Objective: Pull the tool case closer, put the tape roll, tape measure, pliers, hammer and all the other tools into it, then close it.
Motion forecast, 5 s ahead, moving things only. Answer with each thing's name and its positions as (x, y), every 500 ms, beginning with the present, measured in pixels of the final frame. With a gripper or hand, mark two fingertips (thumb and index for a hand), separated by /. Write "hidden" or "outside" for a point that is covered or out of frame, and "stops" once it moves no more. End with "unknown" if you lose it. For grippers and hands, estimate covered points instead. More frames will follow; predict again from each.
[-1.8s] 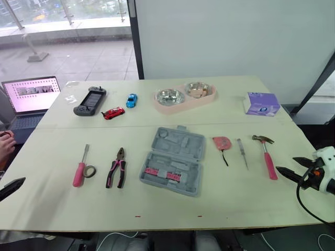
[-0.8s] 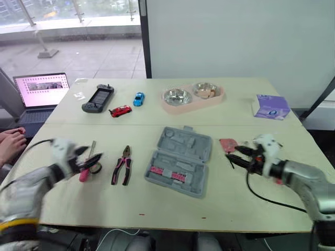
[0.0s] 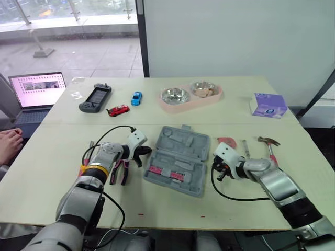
grey tool case: (177, 161) (175, 162) (173, 175) (170, 188) (167, 203) stops
left gripper: (152, 150)/(140, 167) (157, 150)/(143, 167) (151, 165)/(136, 187) (146, 180)/(129, 207) (140, 197)/(120, 227) (143, 198)/(121, 229) (143, 198)/(121, 228) (135, 196)/(114, 225) (95, 195)/(86, 216) (47, 194)/(53, 206) (0, 193)/(21, 195)
right gripper: (214, 164)/(219, 180) (200, 163)/(208, 179) (200, 173)/(209, 191) (199, 183)/(210, 203) (196, 197)/(211, 217) (198, 199)/(214, 219) (203, 198)/(217, 217) (212, 194)/(227, 213) (234, 185)/(241, 201) (259, 173)/(256, 188) (284, 162)/(270, 175)
hand on the left: (15, 133)/(22, 131) (16, 132)/(23, 131) (12, 135)/(19, 135) (9, 136)/(16, 137) (12, 134)/(21, 134) (15, 131)/(25, 132) (17, 132)/(26, 133) (16, 132)/(24, 133) (14, 133)/(21, 133) (11, 134)/(19, 134) (9, 135)/(17, 135)
hand on the right: (15, 132)/(20, 136) (17, 132)/(24, 135) (13, 137)/(19, 140) (11, 140)/(16, 143) (15, 138)/(20, 141) (15, 133)/(20, 136) (16, 133)/(21, 137) (14, 133)/(19, 136) (12, 134)/(17, 137) (11, 136)/(16, 139) (10, 138)/(16, 141)

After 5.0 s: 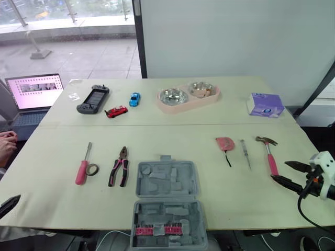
black tape roll: (92, 169) (92, 169) (92, 169) (92, 169) (92, 168) (117, 164) (139, 166) (143, 168) stops
left gripper: (0, 193)/(21, 195) (41, 180)/(54, 189) (83, 167)/(88, 184) (93, 167)/(96, 178) (95, 167)/(97, 172) (118, 164)/(120, 169) (139, 166)/(141, 170) (142, 168)/(144, 173) (148, 167)/(143, 178) (146, 156)/(142, 170) (145, 158)/(143, 166)
right gripper: (284, 162)/(270, 175) (241, 153)/(231, 170) (198, 143)/(193, 165) (189, 140)/(183, 163) (188, 139)/(182, 161) (185, 138)/(178, 161) (183, 140)/(176, 163) (183, 142)/(176, 165) (183, 141)/(176, 164) (184, 142)/(177, 165) (191, 144)/(184, 165)
hand on the right: (10, 138)/(16, 141) (10, 138)/(16, 140) (10, 137)/(16, 140) (10, 138)/(16, 140) (10, 137)/(15, 140) (12, 138)/(18, 141) (13, 137)/(19, 141) (5, 137)/(10, 141) (3, 136)/(7, 141) (7, 138)/(12, 142) (8, 137)/(13, 141)

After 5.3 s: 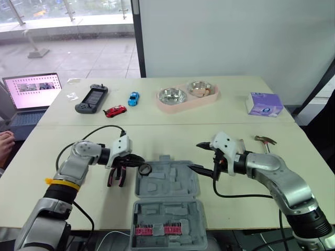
pink tape measure: hidden hidden hidden hidden (224, 143) (224, 143) (224, 143) (224, 143) (222, 144) (222, 152) (223, 166)
left gripper: (145, 160)/(144, 164) (148, 164)/(147, 168) (148, 165)/(146, 169) (134, 164)/(134, 170) (72, 164)/(81, 178) (12, 189)/(32, 201) (44, 177)/(62, 191) (114, 168)/(121, 196) (121, 171)/(128, 200) (122, 172)/(129, 201) (124, 174)/(131, 203)
right gripper: (196, 145)/(187, 166) (196, 145)/(188, 165) (198, 144)/(189, 165) (208, 145)/(198, 165) (250, 153)/(237, 168) (290, 164)/(274, 177) (268, 160)/(251, 170) (235, 156)/(215, 156) (231, 155)/(215, 155) (229, 161)/(220, 161) (228, 175)/(225, 176)
hand on the right: (9, 137)/(14, 140) (8, 137)/(14, 140) (9, 137)/(14, 140) (10, 137)/(16, 140) (13, 140)/(20, 144) (15, 139)/(21, 142) (14, 138)/(20, 142) (4, 137)/(9, 141) (3, 139)/(8, 143) (6, 139)/(11, 142) (9, 139)/(14, 142)

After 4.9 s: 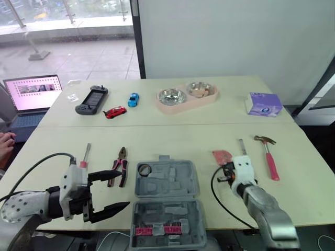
pink tape measure: (222, 157) (225, 190) (225, 208) (225, 210) (226, 208) (225, 206) (225, 206) (224, 206) (206, 191) (183, 172) (186, 170)
left gripper: (123, 173)/(130, 202) (127, 175)/(133, 204) (128, 176)/(133, 206) (129, 175)/(134, 205) (129, 174)/(134, 204) (128, 172)/(133, 201) (129, 176)/(133, 207) (128, 178)/(133, 210) (125, 174)/(130, 204) (121, 168)/(127, 196) (123, 170)/(129, 198)
right gripper: (227, 166)/(224, 166) (230, 203)/(226, 202) (228, 223)/(224, 222) (229, 225)/(217, 227) (241, 219)/(224, 231) (235, 195)/(243, 220) (220, 193)/(237, 218) (217, 197)/(232, 217) (202, 184)/(212, 202) (183, 167)/(187, 183) (186, 166)/(188, 178)
hand on the left: (8, 137)/(16, 135) (8, 136)/(15, 134) (10, 133)/(17, 132) (9, 137)/(22, 132) (7, 139)/(18, 136) (4, 140)/(11, 137) (5, 142)/(12, 137) (5, 142)/(12, 140) (5, 141)/(12, 139) (5, 139)/(12, 137) (5, 141)/(13, 140)
hand on the right: (9, 140)/(14, 142) (10, 137)/(15, 141) (12, 134)/(17, 137) (17, 138)/(25, 138) (19, 140)/(28, 139) (14, 140)/(22, 143) (14, 141)/(22, 142) (14, 142)/(22, 141) (14, 140)/(23, 140) (15, 139)/(24, 138) (13, 143)/(20, 143)

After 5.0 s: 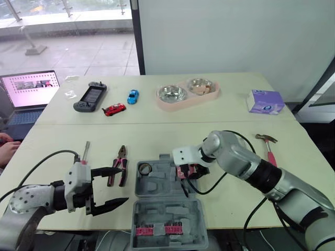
left gripper: (123, 170)/(129, 198) (124, 170)/(130, 198) (125, 170)/(131, 198) (125, 170)/(132, 198) (125, 169)/(132, 198) (110, 170)/(119, 195) (95, 170)/(106, 192) (88, 169)/(101, 187) (92, 168)/(108, 181) (97, 167)/(114, 174) (102, 166)/(121, 170)
right gripper: (186, 166)/(188, 178) (185, 166)/(187, 178) (184, 161)/(187, 176) (186, 165)/(186, 174) (186, 166)/(185, 175) (198, 160)/(195, 171) (209, 155)/(204, 167) (213, 151)/(207, 166) (205, 151)/(199, 169) (197, 150)/(191, 171) (192, 150)/(185, 173)
hand on the left: (5, 141)/(13, 140) (4, 140)/(12, 139) (3, 139)/(8, 136) (3, 141)/(8, 140) outside outside outside (10, 130)/(14, 124) outside outside outside
hand on the right: (13, 143)/(20, 143) (10, 146)/(19, 146) (12, 140)/(19, 143) (16, 140)/(25, 139) (17, 138)/(26, 138) (17, 136)/(25, 136) (17, 134)/(25, 135) (17, 133)/(25, 135) (18, 135)/(27, 136) stops

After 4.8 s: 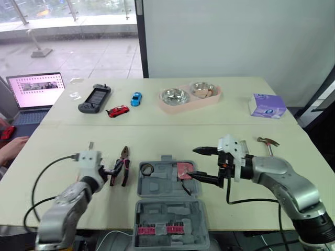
pink and black pliers: (121, 167) (121, 167) (122, 166) (122, 166) (108, 163) (123, 173) (127, 172) (130, 170) (134, 168) (140, 169) (156, 173)
left gripper: (99, 166)/(118, 170) (106, 167)/(126, 169) (113, 167)/(133, 167) (118, 166)/(130, 165) (108, 158)/(118, 165) (125, 164)/(128, 180) (131, 164)/(132, 180) (136, 163)/(137, 179) (142, 162)/(141, 178) (140, 151)/(136, 177) (95, 163)/(102, 186)
right gripper: (192, 150)/(186, 173) (191, 151)/(185, 173) (191, 151)/(184, 173) (191, 151)/(184, 172) (189, 147)/(183, 170) (163, 149)/(162, 175) (157, 153)/(158, 174) (152, 158)/(153, 173) (147, 163)/(149, 173) (151, 164)/(152, 172) (169, 168)/(170, 176)
hand on the right: (20, 138)/(29, 138) (15, 135)/(24, 136) (11, 131)/(18, 134) (6, 131)/(12, 134) (2, 134)/(5, 139) outside outside outside outside outside (1, 135)/(4, 141)

